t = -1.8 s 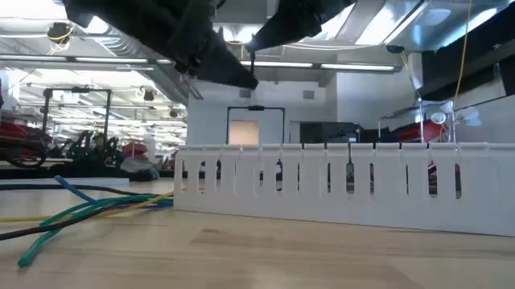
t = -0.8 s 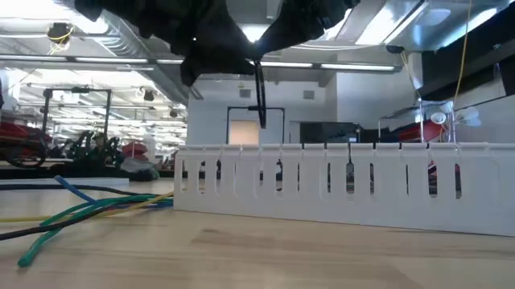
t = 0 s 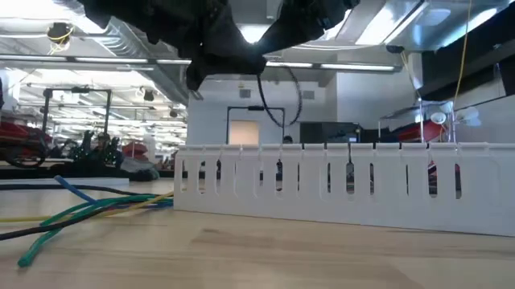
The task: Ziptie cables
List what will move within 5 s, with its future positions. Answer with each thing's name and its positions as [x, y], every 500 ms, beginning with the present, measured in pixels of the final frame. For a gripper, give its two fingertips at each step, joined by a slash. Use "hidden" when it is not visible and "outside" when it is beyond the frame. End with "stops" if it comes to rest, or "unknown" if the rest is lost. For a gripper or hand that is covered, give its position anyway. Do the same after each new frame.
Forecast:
black zip tie: [279, 93] [264, 90] [271, 98] [251, 104] [246, 103] [250, 97] [252, 90] [242, 93] [230, 96] [242, 76] [254, 56]
left gripper: [263, 70]/[265, 60] [262, 71]/[258, 53] [266, 72]/[266, 66] [251, 98]/[252, 94] [239, 131]/[241, 127] [235, 142]/[236, 137] [230, 134]/[232, 129] [215, 135]/[217, 131] [205, 135]/[208, 130] [228, 108]/[231, 103] [251, 82]/[253, 76]
right gripper: [254, 50]/[258, 55] [253, 51]/[257, 56] [250, 51]/[254, 55] [251, 51]/[255, 57] [259, 33]/[263, 38] [272, 28]/[275, 32] [297, 41]/[300, 45] [331, 59]/[335, 62] [347, 67]/[351, 71] [310, 53]/[314, 61] [273, 39]/[277, 51]

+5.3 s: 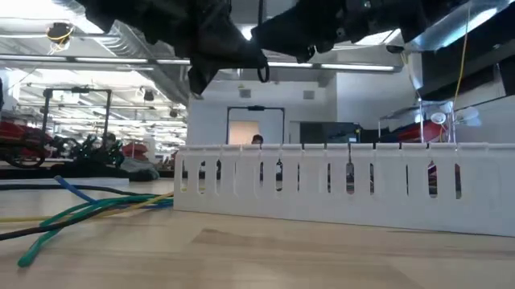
black zip tie: [262, 44] [279, 52] [358, 84] [361, 84] [370, 96] [372, 101] [369, 103] [369, 103] [374, 88] [371, 80] [355, 78]
bundle of multicolored cables: [181, 197] [181, 197] [181, 197] [185, 197] [176, 195] [173, 194] [173, 194] [173, 194] [170, 191] [165, 186] [178, 181]
left gripper: [265, 66]/[266, 60] [265, 73]/[268, 63] [278, 153]/[284, 149] [278, 181]/[286, 174] [237, 183]/[244, 179] [250, 179]/[259, 174] [298, 169]/[310, 162] [322, 177]/[332, 169] [319, 167]/[324, 162] [346, 140]/[348, 136] [357, 122]/[359, 118]
right gripper: [251, 31]/[254, 45] [270, 54]/[274, 60] [356, 105]/[359, 110] [360, 110]/[364, 116] [376, 130]/[380, 136] [382, 139]/[386, 144] [381, 140]/[385, 145] [381, 140]/[385, 145] [379, 128]/[383, 133] [369, 110]/[373, 116] [352, 97]/[356, 104]

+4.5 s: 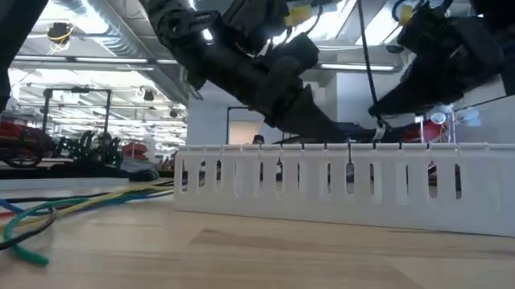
black zip tie: [371, 80] [355, 78] [350, 91] [356, 109] [359, 110] [360, 108] [360, 109] [364, 109] [358, 108] [348, 108] [350, 108]
bundle of multicolored cables: [165, 186] [178, 181] [185, 178] [185, 178] [187, 178] [190, 177] [192, 177] [192, 177] [194, 175] [203, 171] [232, 168]
left gripper: [346, 140]/[348, 136] [357, 122]/[359, 118] [364, 110]/[366, 106] [365, 109]/[367, 103] [366, 106]/[369, 101] [368, 103]/[370, 98] [367, 104]/[370, 99] [363, 106]/[367, 99] [349, 102]/[358, 93] [334, 97]/[349, 86] [343, 100]/[357, 89]
right gripper: [369, 110]/[373, 116] [352, 97]/[356, 104] [345, 88]/[350, 94] [371, 87]/[378, 90] [386, 94]/[393, 97] [384, 106]/[390, 111] [376, 101]/[387, 113] [371, 93]/[386, 111] [365, 91]/[376, 108] [358, 89]/[364, 106] [358, 88]/[362, 105]

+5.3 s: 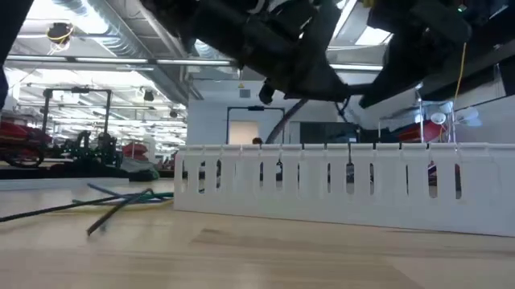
black zip tie: [342, 107] [328, 105] [321, 108] [323, 108] [337, 122] [333, 127] [330, 132] [342, 116] [354, 100] [365, 84] [366, 114]
bundle of multicolored cables: [241, 165] [258, 156] [282, 138] [293, 129] [297, 138] [295, 145] [294, 153] [299, 147] [304, 142] [310, 136] [306, 153]
left gripper: [342, 100]/[352, 92] [318, 107]/[325, 75] [294, 131]/[306, 65] [272, 147]/[284, 108] [268, 149]/[273, 143] [270, 144]/[274, 139] [272, 140]/[276, 135] [270, 142]/[274, 137] [268, 143]/[272, 139] stops
right gripper: [356, 89]/[362, 106] [363, 90]/[374, 108] [370, 75]/[382, 93] [379, 75]/[393, 92] [377, 103]/[390, 116] [330, 117]/[340, 127] [284, 131]/[290, 138] [308, 108]/[313, 115] [332, 85]/[336, 92] [356, 62]/[359, 69] [349, 131]/[355, 136]

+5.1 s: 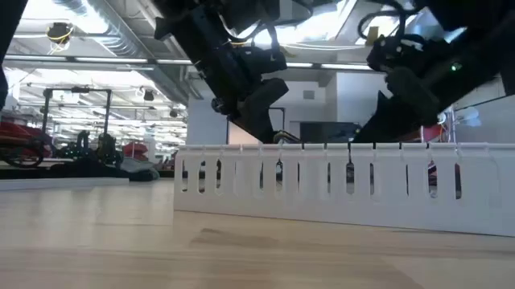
black zip tie: [366, 120] [367, 92] [373, 117] [409, 132] hidden hidden hidden hidden hidden hidden hidden
bundle of multicolored cables: [306, 157] [310, 169] [307, 173] [301, 176] [286, 177] [268, 177] [262, 177] stops
left gripper: [271, 146]/[275, 141] [271, 157]/[284, 153] [241, 152]/[251, 149] [228, 166]/[241, 163] [205, 179]/[219, 176] [179, 177]/[192, 175] [201, 169]/[217, 165] [237, 161]/[260, 150] [235, 161]/[261, 134] [240, 144]/[243, 141] [240, 144]/[244, 141]
right gripper: [348, 144]/[354, 149] [361, 96]/[366, 106] [366, 109]/[369, 115] [374, 110]/[378, 115] [375, 110]/[379, 115] [367, 105]/[371, 111] [345, 124]/[355, 129] [322, 153]/[341, 158] [315, 148]/[340, 152] [277, 127]/[283, 123] [259, 146]/[270, 154]

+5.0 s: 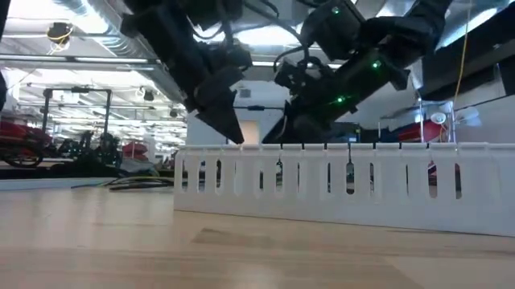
black zip tie: hidden hidden hidden [181, 161] [194, 147] [239, 144] [250, 134] [249, 127] [251, 113] [253, 108] [233, 124]
left gripper: [240, 144]/[244, 141] [225, 168]/[234, 163] [222, 181]/[228, 176] [224, 168]/[229, 164] [230, 155]/[234, 151] [230, 137]/[234, 133] [227, 112]/[230, 108] [221, 97]/[224, 93] [207, 93]/[211, 88] [199, 96]/[205, 91] [197, 88]/[204, 83]
right gripper: [259, 146]/[270, 154] [259, 149]/[270, 155] [257, 150]/[268, 156] [251, 153]/[261, 158] [250, 153]/[260, 158] [262, 157]/[271, 162] [279, 166]/[287, 170] [290, 153]/[298, 157] [319, 146]/[329, 150] [344, 168]/[354, 171] [346, 169]/[356, 172]

